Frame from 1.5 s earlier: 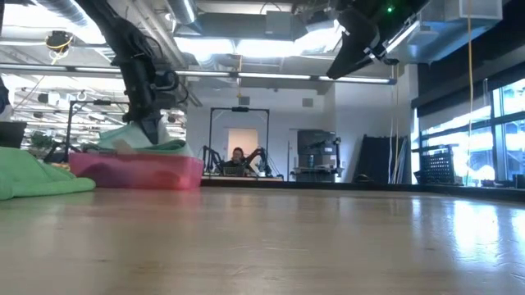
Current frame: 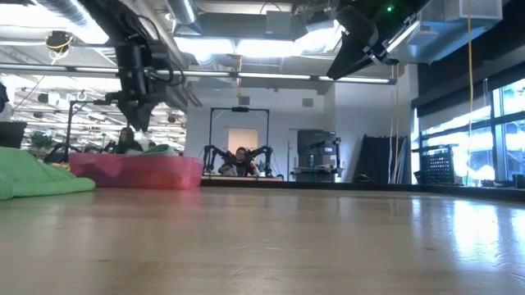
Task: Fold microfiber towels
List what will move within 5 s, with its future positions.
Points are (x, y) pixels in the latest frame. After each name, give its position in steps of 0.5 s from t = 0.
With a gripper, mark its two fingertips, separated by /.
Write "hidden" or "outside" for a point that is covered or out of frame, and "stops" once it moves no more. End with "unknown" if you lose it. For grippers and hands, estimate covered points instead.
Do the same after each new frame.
folded mint towel: (139, 161) (143, 163) (147, 166) stops
pink plastic bin: (136, 170) (140, 171) (144, 171) stops
robot's left gripper: (140, 131)/(146, 132) (156, 141)/(162, 139) (182, 179)/(188, 177) (187, 146)/(193, 145) (155, 148)/(161, 149) (132, 168)/(137, 170) (138, 151)/(144, 153) (121, 108)/(126, 107) (78, 114)/(81, 110) (79, 158)/(81, 157) (81, 178)/(83, 179)
robot's right gripper: (327, 78)/(331, 80) (326, 77)/(331, 80) (330, 80)/(334, 84) (330, 80)/(334, 84) (330, 80)/(334, 84) (330, 80)/(334, 84) (329, 78)/(333, 83) (327, 72)/(330, 77) (315, 56)/(316, 63) (308, 69)/(310, 75) (308, 79)/(312, 84)

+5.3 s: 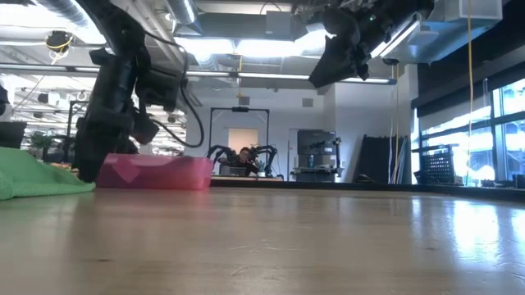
green microfiber towel: (25, 175) (25, 175) (39, 178) (150, 164) (260, 149) (333, 140) (320, 137) (307, 134) (296, 132) (287, 130) (278, 128)
robot's left gripper: (85, 182)/(88, 182) (76, 192)/(79, 192) (90, 185)/(91, 185) (201, 117)/(201, 117) (277, 44)/(277, 44) (294, 3)/(294, 3) outside outside outside outside outside
robot's right gripper: (309, 83)/(313, 87) (309, 83)/(313, 87) (313, 86)/(316, 90) (314, 54)/(316, 58) (321, 24)/(319, 32) outside/(332, 6) outside outside outside outside outside

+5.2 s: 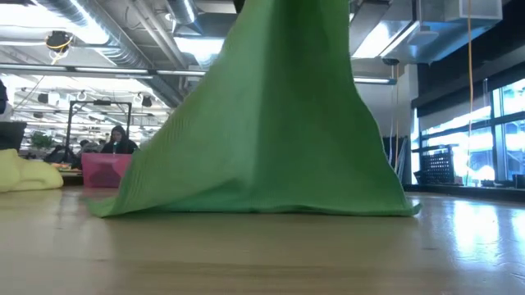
green microfiber towel: (275, 128) (288, 125) (293, 123) (280, 114) (250, 101) (253, 104) (258, 106) (259, 108) (234, 103) (231, 86) (227, 69)
robot's right gripper: outside outside outside outside/(281, 1) outside outside outside outside outside outside outside

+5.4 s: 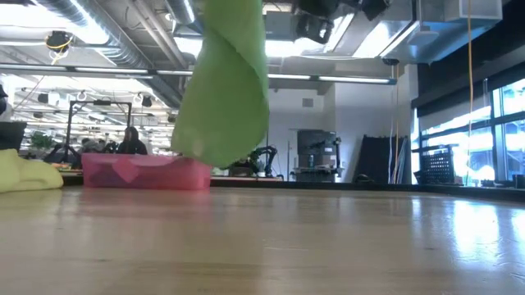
green microfiber towel: (225, 56) (254, 87) (230, 95) (217, 81) (205, 66) (219, 77) (214, 80) (213, 85) (204, 86) (195, 86) (202, 88)

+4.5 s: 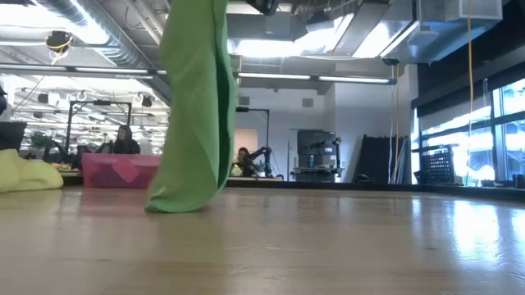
green microfiber towel: (195, 86) (202, 88) (267, 80) (281, 77) (282, 74) (290, 58) (293, 47) (294, 53) (288, 61) (279, 68) (269, 114)

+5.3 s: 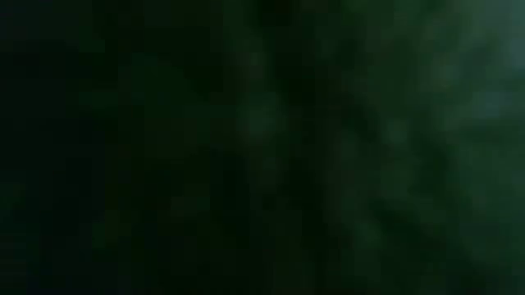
green microfiber towel: (262, 147) (260, 186) (258, 187) (257, 163) (266, 133) (290, 94) (287, 56) (270, 116) (263, 167) (261, 169) (259, 172)
robot's left gripper: outside (134, 124)/(134, 124) (158, 146)/(158, 146) (177, 115)/(177, 115) (186, 73)/(186, 73) outside outside (167, 44)/(167, 44) (163, 112)/(163, 112) (135, 83)/(135, 83) (98, 153)/(98, 153)
robot's right gripper: outside (355, 147)/(354, 148) (316, 142)/(316, 142) (326, 141)/(326, 141) (324, 88)/(324, 88) outside outside (359, 78)/(359, 78) (340, 106)/(340, 106) (387, 86)/(386, 87) (419, 137)/(418, 138)

